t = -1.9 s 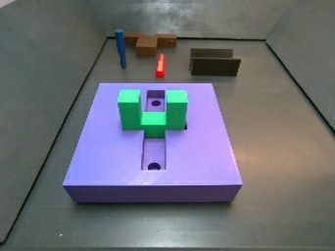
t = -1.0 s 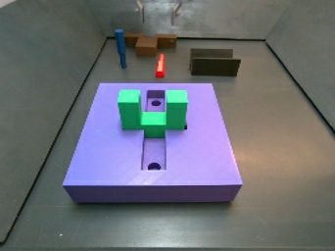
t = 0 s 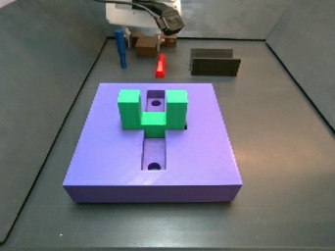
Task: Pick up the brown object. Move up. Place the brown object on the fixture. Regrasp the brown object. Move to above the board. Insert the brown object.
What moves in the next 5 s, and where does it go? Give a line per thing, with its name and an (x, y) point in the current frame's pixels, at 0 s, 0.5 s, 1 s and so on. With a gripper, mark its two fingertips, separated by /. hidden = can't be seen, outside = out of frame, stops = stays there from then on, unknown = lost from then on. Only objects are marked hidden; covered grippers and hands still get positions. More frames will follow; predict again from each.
brown T-shaped block: (149, 43) (149, 43) (148, 41) (150, 42) (150, 42) (147, 28) (153, 24) (166, 27) (178, 29) (189, 29) (200, 31)
gripper: (157, 49)/(131, 46) (157, 53)/(131, 50) (151, 49)/(139, 48) (153, 50)/(141, 48) (153, 50)/(141, 49) (151, 37)/(139, 35) (157, 31)/(145, 30) (170, 30)/(157, 29) (182, 30)/(169, 30) (194, 27)/(180, 28) (206, 23)/(191, 24)

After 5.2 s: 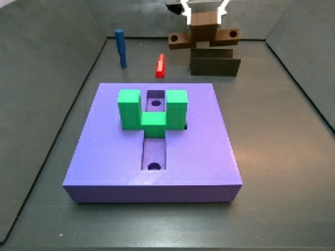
brown T-shaped block: (204, 33) (210, 39) (216, 46) (216, 49) (214, 52) stops
gripper: (211, 25)/(195, 26) (219, 32)/(203, 32) (227, 39)/(211, 40) (224, 47)/(209, 47) (234, 46)/(200, 46) (253, 22)/(216, 20) (281, 0)/outside outside outside (302, 10)/(259, 5) (284, 26)/(245, 25)

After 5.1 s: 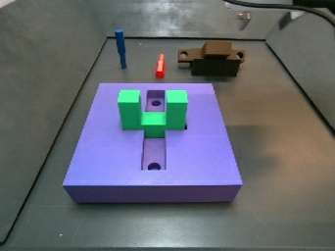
gripper: (280, 26)/(242, 26) (257, 25)/(222, 27) (240, 29)/(207, 30) (243, 31)/(209, 33) (243, 32)/(208, 34) (242, 39)/(208, 39) (241, 39)/(207, 39) (238, 43)/(204, 42) (235, 48)/(201, 48) (231, 52)/(199, 52) (229, 54)/(197, 52)

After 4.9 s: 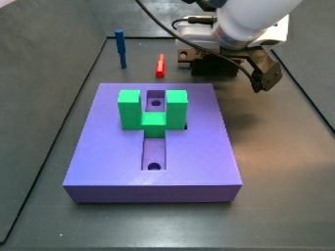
brown T-shaped block: (214, 54) (211, 53) (211, 51) (210, 49) (208, 50) (216, 1) hidden hidden hidden hidden (217, 0)
gripper: (230, 53)/(197, 51) (220, 53)/(206, 53) (220, 53)/(205, 52) (220, 51)/(205, 51) (217, 52)/(202, 52) outside outside outside outside outside outside

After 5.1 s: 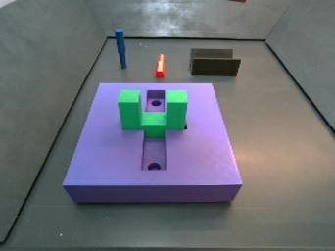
brown T-shaped block: (217, 0) (204, 0) (191, 0) (177, 0) (169, 0) (166, 5) (169, 24) (172, 44) (171, 55) (165, 66) (158, 78)
gripper: outside outside outside outside outside outside outside outside (168, 11)/(166, 1) (162, 31)/(160, 19) (156, 42)/(155, 30)

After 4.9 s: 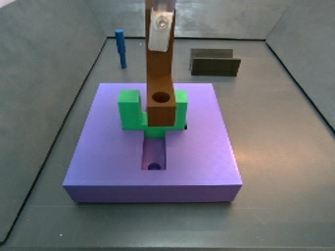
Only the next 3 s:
brown T-shaped block: (160, 75) (153, 87) (153, 91) (152, 100) (151, 110) (152, 116) (152, 121)
gripper: (157, 40)/(156, 27) (150, 54)/(150, 41) (150, 58)/(150, 45) (150, 70)/(150, 56) (148, 83)/(149, 69) (148, 91)/(148, 77) (149, 97)/(149, 83)

